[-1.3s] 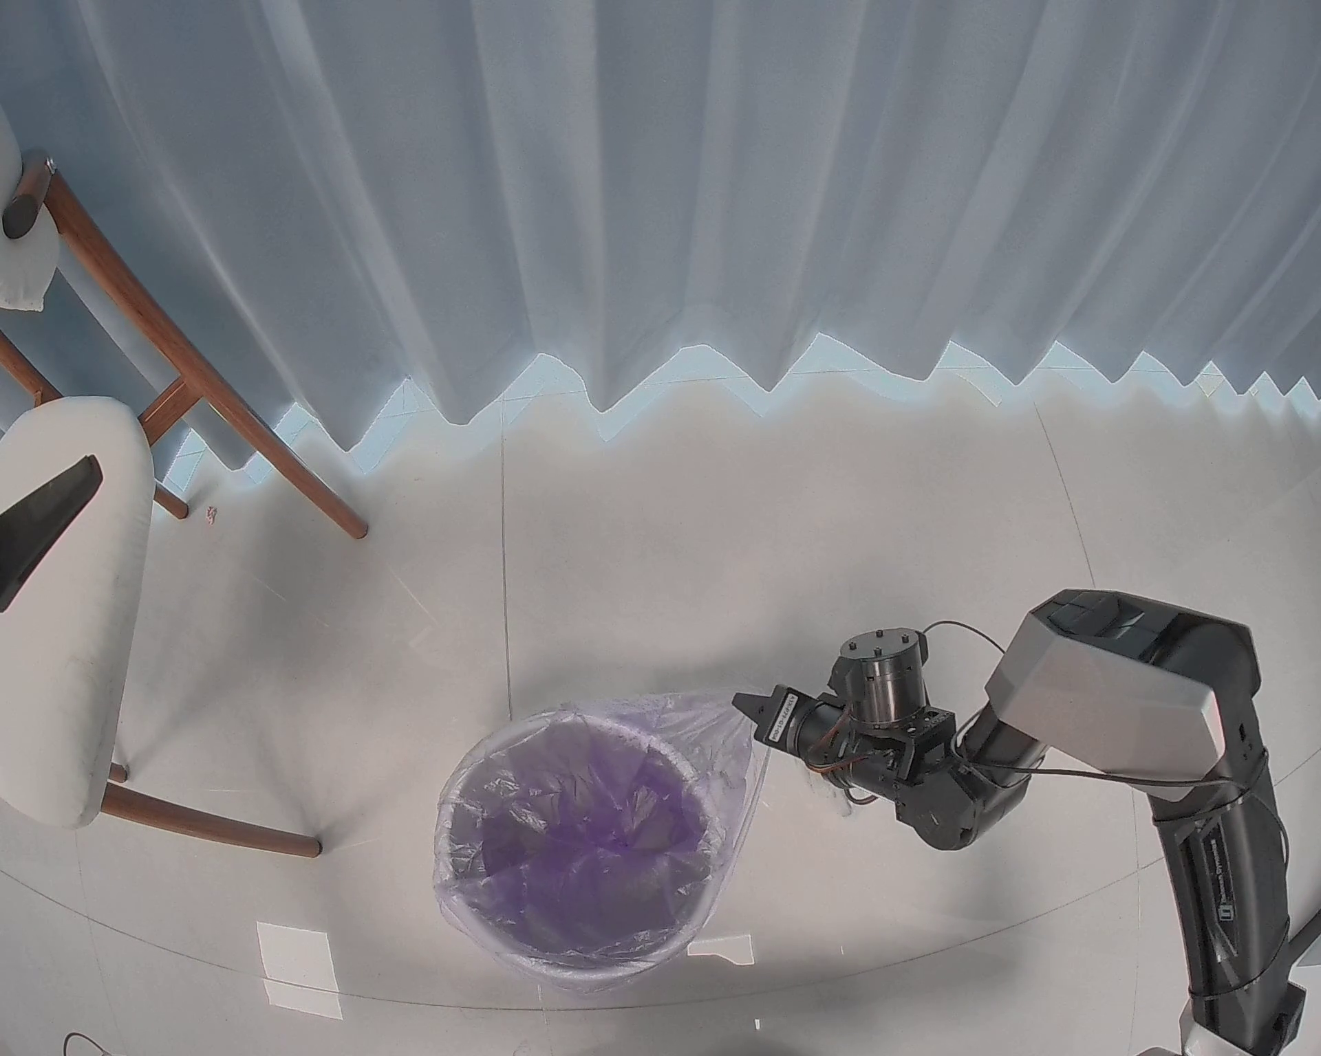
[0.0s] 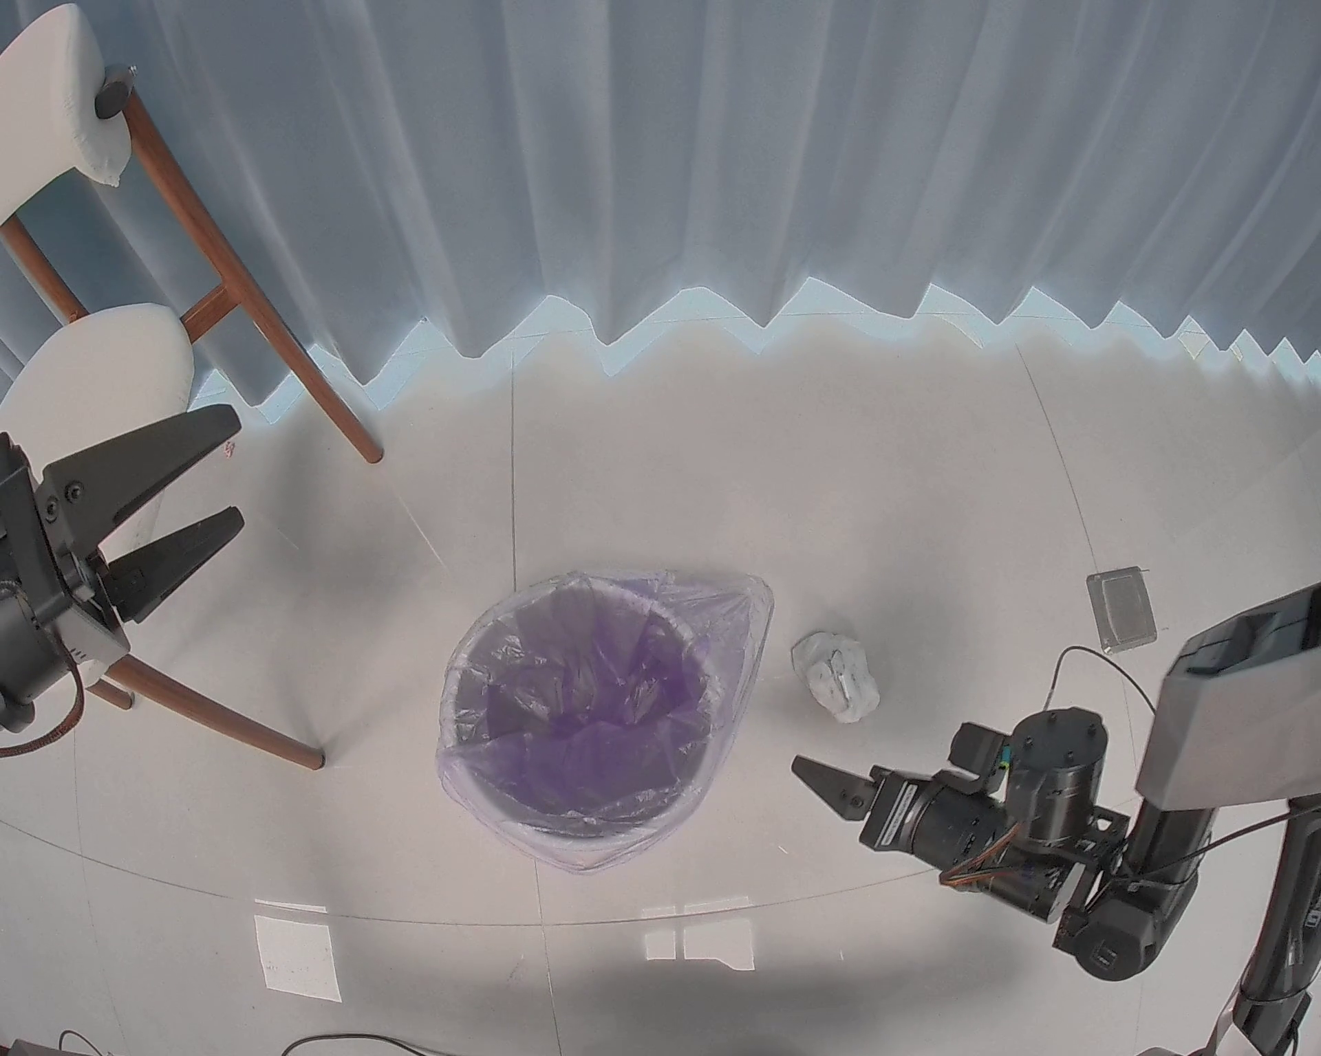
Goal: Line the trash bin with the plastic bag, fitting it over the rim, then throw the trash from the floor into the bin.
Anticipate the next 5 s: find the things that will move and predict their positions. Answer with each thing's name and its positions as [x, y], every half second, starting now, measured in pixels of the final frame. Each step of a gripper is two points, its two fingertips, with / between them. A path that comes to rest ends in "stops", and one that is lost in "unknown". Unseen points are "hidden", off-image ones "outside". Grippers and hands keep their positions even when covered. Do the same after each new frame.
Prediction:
purple plastic bag: [597, 714] [594, 703] [591, 692] stops
robot's left gripper: [235, 512]/[226, 421] [218, 496]/[199, 406] [217, 499]/[197, 410] [222, 510]/[210, 434] [231, 522]/[220, 450] [292, 603]/[321, 563] [387, 785]/[455, 763] [388, 772]/[456, 760] [384, 840]/[457, 843] [405, 817]/[465, 792] [412, 808]/[468, 776]
robot's right gripper: [801, 767]/[876, 778] [713, 778]/[794, 779] [700, 752]/[779, 759] [699, 755]/[777, 766] [704, 748]/[785, 765] [791, 726]/[867, 760] [1077, 610]/[1065, 708] [1099, 606]/[1077, 710] [1087, 625]/[1068, 728] [1083, 630]/[1066, 733] [1069, 645]/[1055, 747]

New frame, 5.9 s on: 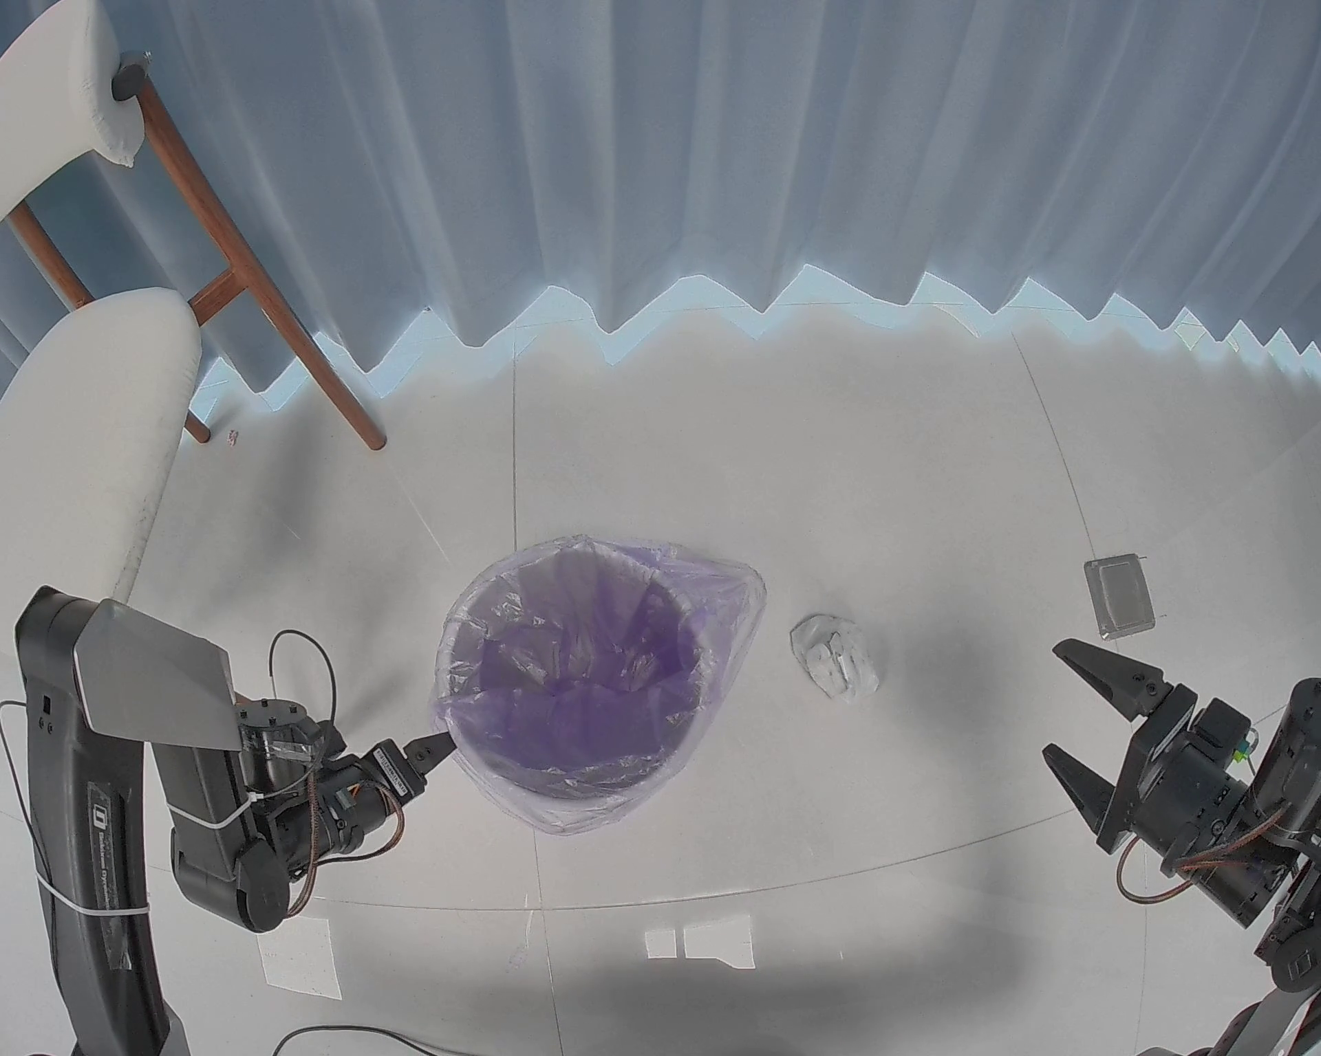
purple plastic bag: [590, 679] [592, 679] [597, 683] [597, 684] [597, 685] [597, 685] [597, 685] [597, 662] [588, 608] [630, 610] [687, 621]
crumpled white paper: [834, 656] [834, 656] [834, 656] [834, 656] [834, 656] [834, 656] [834, 656] [832, 641] [824, 598] [855, 596] [896, 608]
robot's left gripper: [409, 781]/[461, 740] [416, 785]/[476, 746] [393, 795]/[464, 770] [382, 800]/[459, 781] [382, 790]/[458, 770] [358, 758]/[438, 735] [309, 579]/[398, 546] [202, 299]/[265, 227] [174, 326]/[230, 249] [133, 334]/[178, 253] [139, 349]/[192, 285]
robot's right gripper: [1062, 655]/[1050, 756] [1050, 669]/[1041, 769] [1045, 674]/[1037, 772] [1044, 675]/[1036, 774] [1034, 684]/[1030, 781] [1019, 699]/[1021, 793] [1016, 698]/[1019, 791] [870, 769]/[911, 823] [743, 820]/[828, 813] [732, 814]/[816, 796] [706, 770]/[780, 776]

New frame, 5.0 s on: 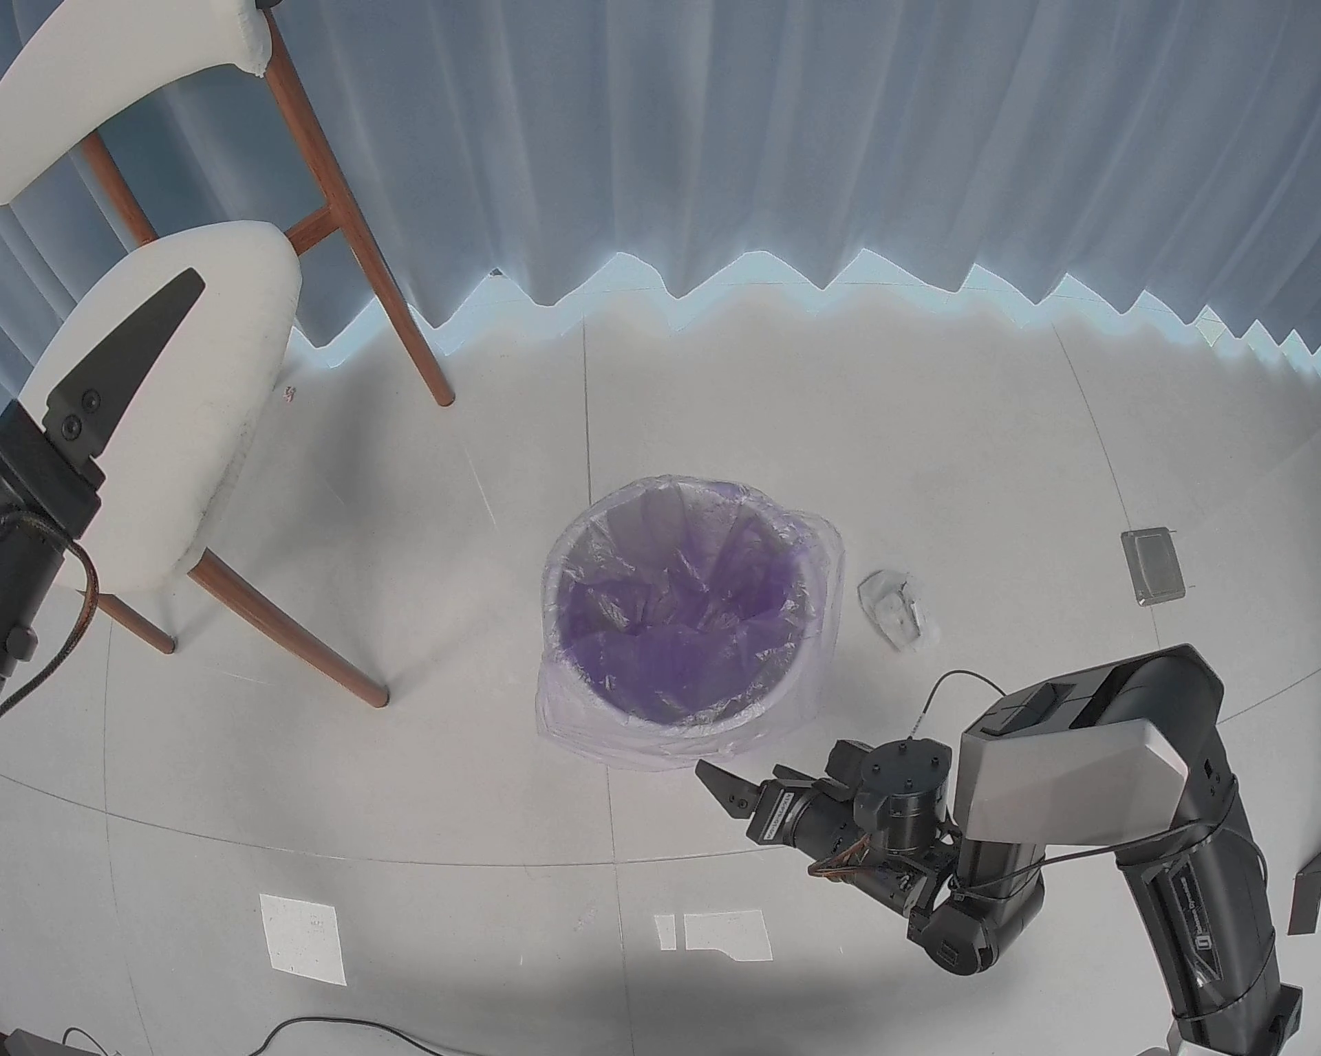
purple plastic bag: [687, 621] [689, 625] [689, 627] [687, 627] [687, 628] [687, 629] [684, 629] [654, 632] [580, 646] [574, 726] [574, 780]
crumpled white paper: [896, 608] [896, 611] [896, 613] [896, 613] [896, 613] [896, 613] [894, 613] [874, 617] [817, 629] [817, 693] [819, 736]
robot's left gripper: [139, 349]/[192, 285] [146, 360]/[199, 301] [153, 369]/[208, 315] [153, 373]/[212, 323] [155, 372]/[214, 326] [148, 349]/[195, 286] [154, 329]/[174, 243] [158, 350]/[170, 277] [124, 410]/[132, 344] [56, 368]/[37, 287] [68, 355]/[31, 259]
robot's right gripper: [706, 770]/[780, 776] [728, 765]/[738, 763] [732, 780]/[737, 779] [727, 777]/[731, 777] [705, 769]/[750, 772] [709, 746]/[779, 760] [897, 618]/[946, 659] [881, 685]/[936, 715] [870, 757]/[949, 771] [870, 793]/[954, 799] [862, 745]/[940, 759]

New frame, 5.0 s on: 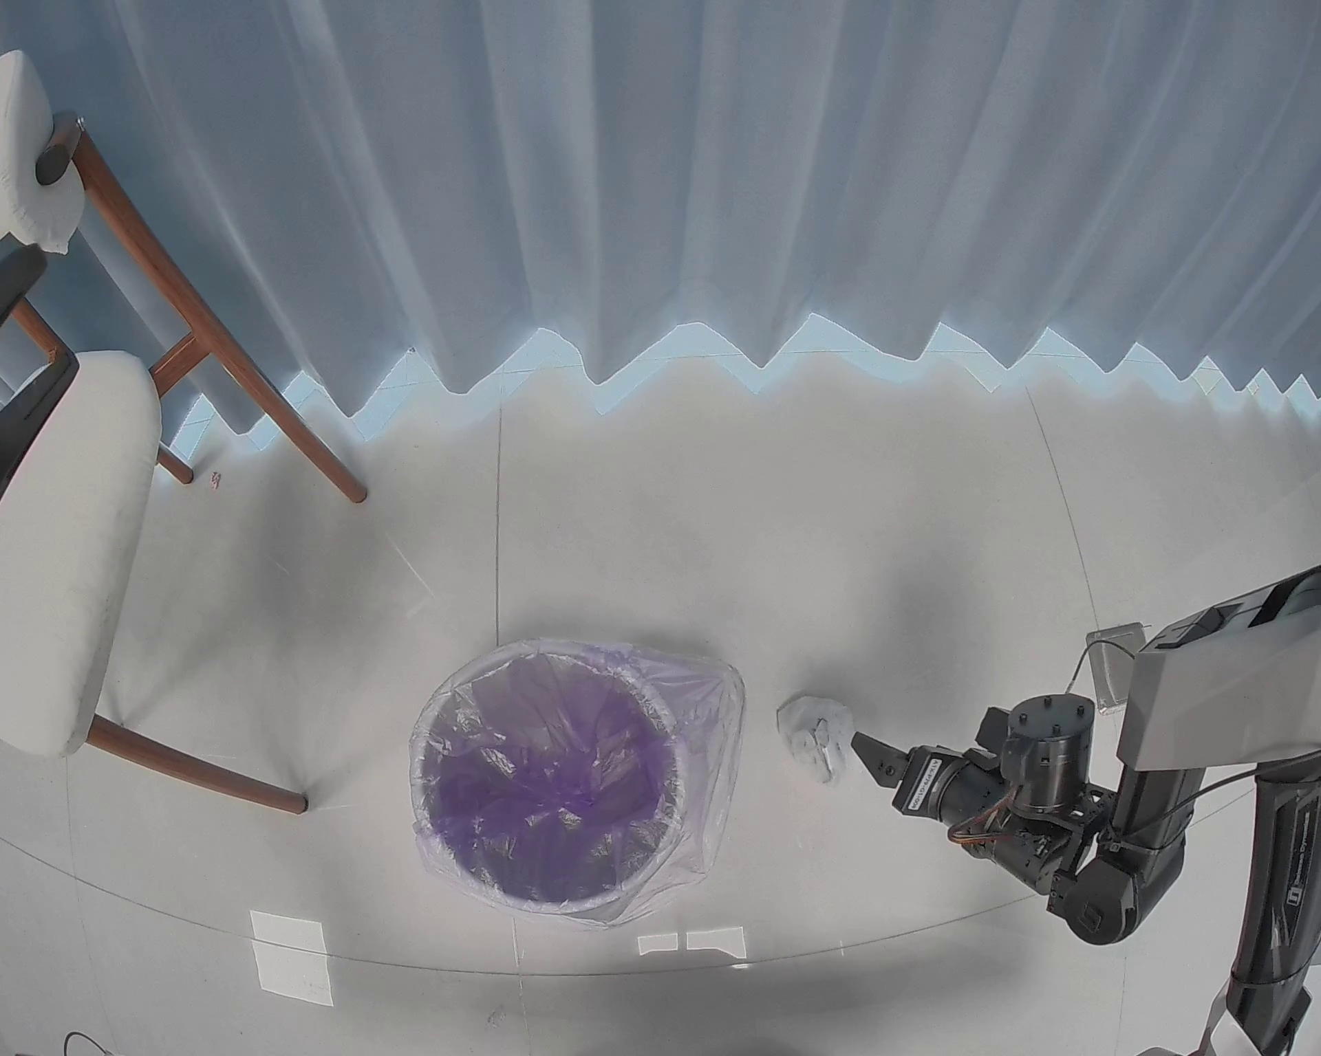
purple plastic bag: [574, 780] [525, 787] [495, 792] stops
crumpled white paper: [819, 736] [781, 747] [757, 753] [757, 753] [757, 753] [757, 753] [757, 753] [757, 753] [757, 753] [760, 732] [739, 606]
robot's left gripper: [68, 355]/[31, 259] [64, 357]/[26, 259] [48, 355]/[27, 258] [52, 358]/[28, 262] [53, 355]/[22, 262] [56, 364]/[23, 275] [59, 370]/[15, 287] [59, 374]/[15, 293] [58, 373]/[15, 292] [57, 371]/[13, 290] [49, 370]/[5, 287]
robot's right gripper: [862, 745]/[940, 759] [817, 719]/[899, 722] [780, 742]/[860, 738] [741, 797]/[825, 786] [703, 773]/[787, 765] [701, 777]/[785, 772] [694, 762]/[779, 759] [707, 761]/[777, 764] [741, 761]/[746, 762] [777, 738]/[783, 739] [796, 611]/[801, 615]

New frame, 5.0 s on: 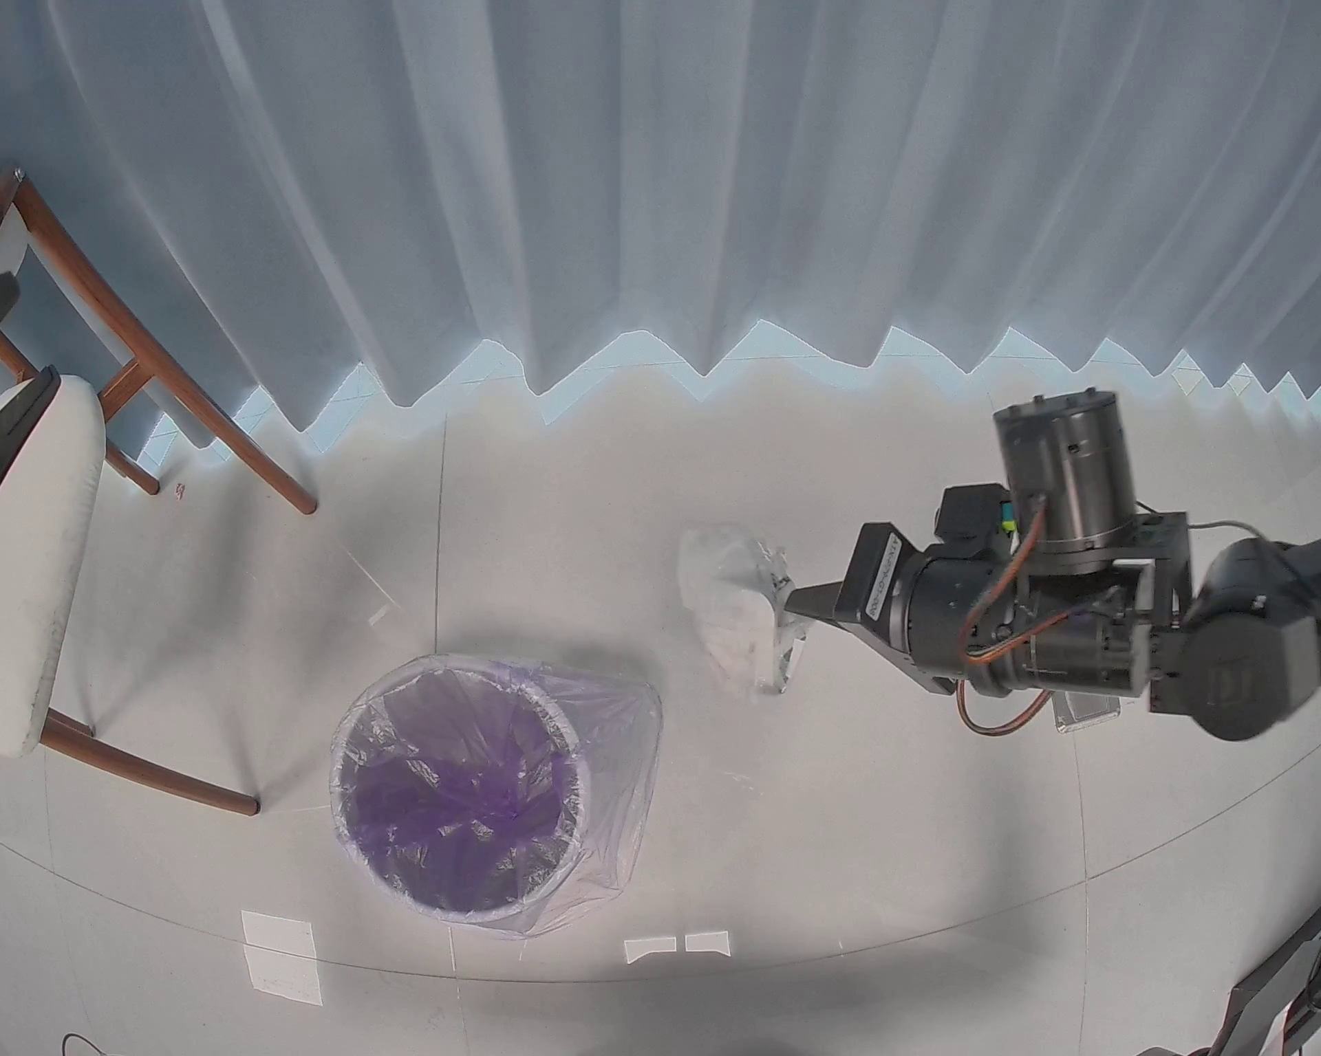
purple plastic bag: [495, 792] [560, 795] [624, 797] [663, 813] stops
crumpled white paper: [739, 606] [688, 668] [637, 730] [625, 773] [645, 807] [650, 823] stops
robot's left gripper: [49, 370]/[5, 287] [42, 366]/[2, 274] [34, 348]/outside [38, 364]/outside [38, 373]/outside [37, 373]/outside [35, 372]/outside outside outside/[25, 895] [81, 882]/[185, 934] [165, 932]/outside
robot's right gripper: [796, 611]/[801, 615] [734, 569]/[740, 576] [665, 692]/[672, 695] [667, 780]/[673, 781] [684, 817]/[690, 818] [661, 808]/[710, 812] [689, 668]/[796, 695] [1065, 575]/[1131, 598] [1241, 777]/[1296, 757] [1265, 853]/outside [1256, 873]/[1316, 830]

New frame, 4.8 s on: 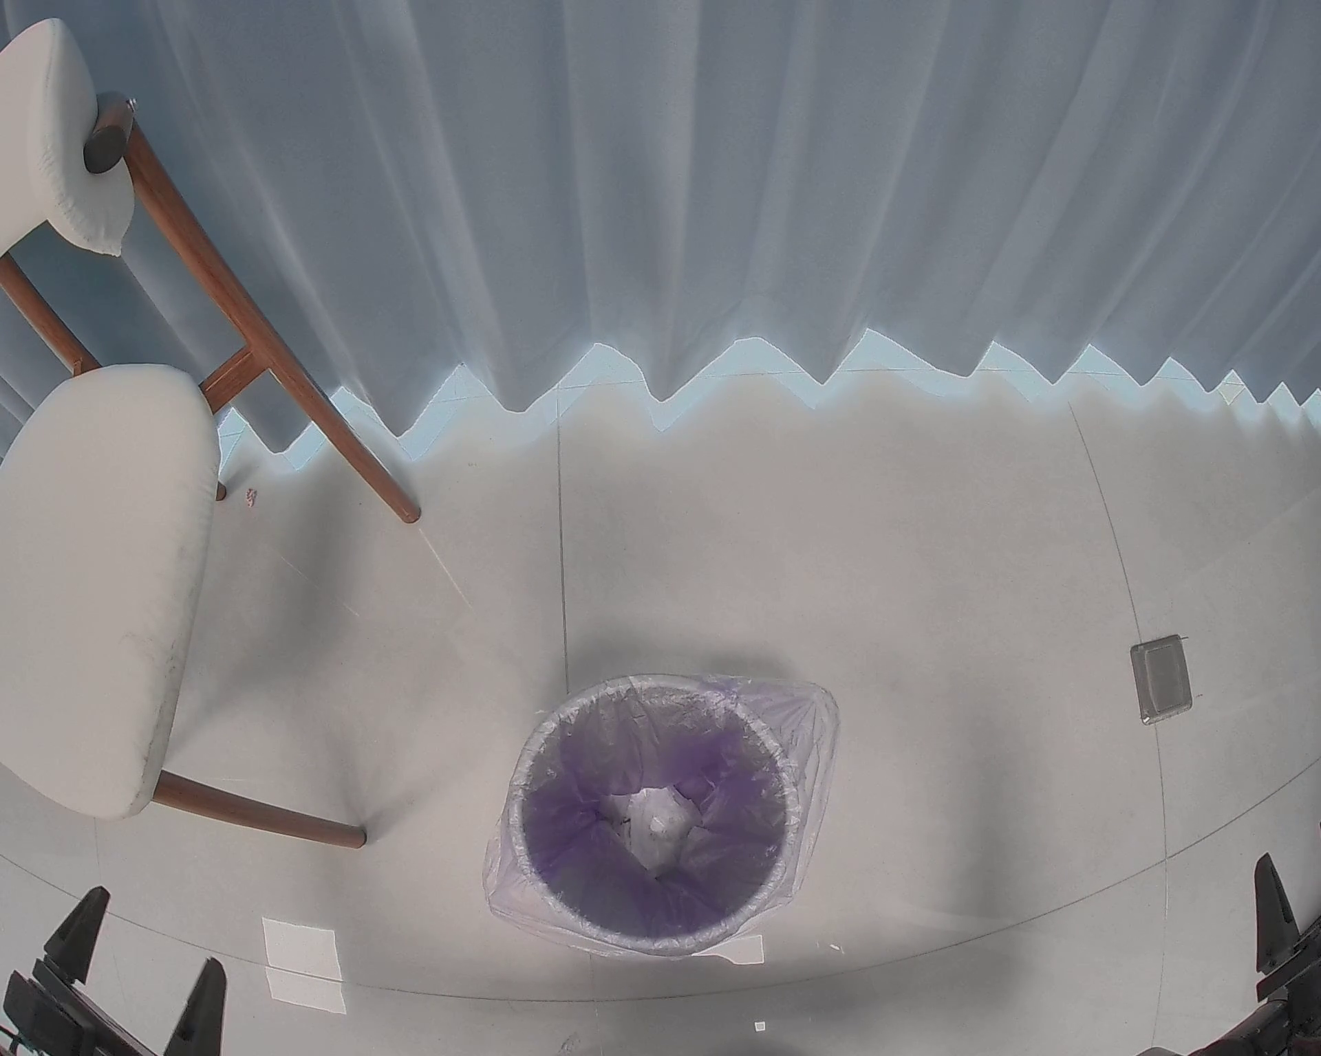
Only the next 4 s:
robot's left gripper: [103, 891]/[210, 961] [243, 1008]/outside [231, 987]/outside [174, 916]/[256, 967] [268, 1006]/outside outside [200, 969]/outside [80, 883]/[180, 951] [63, 888]/[158, 938]
robot's right gripper: [1265, 862]/outside [1233, 906]/[1296, 838] [1234, 905]/[1295, 839] [1236, 902]/[1296, 838] [1252, 878]/[1313, 830] [1268, 860]/outside [1259, 868]/outside stops

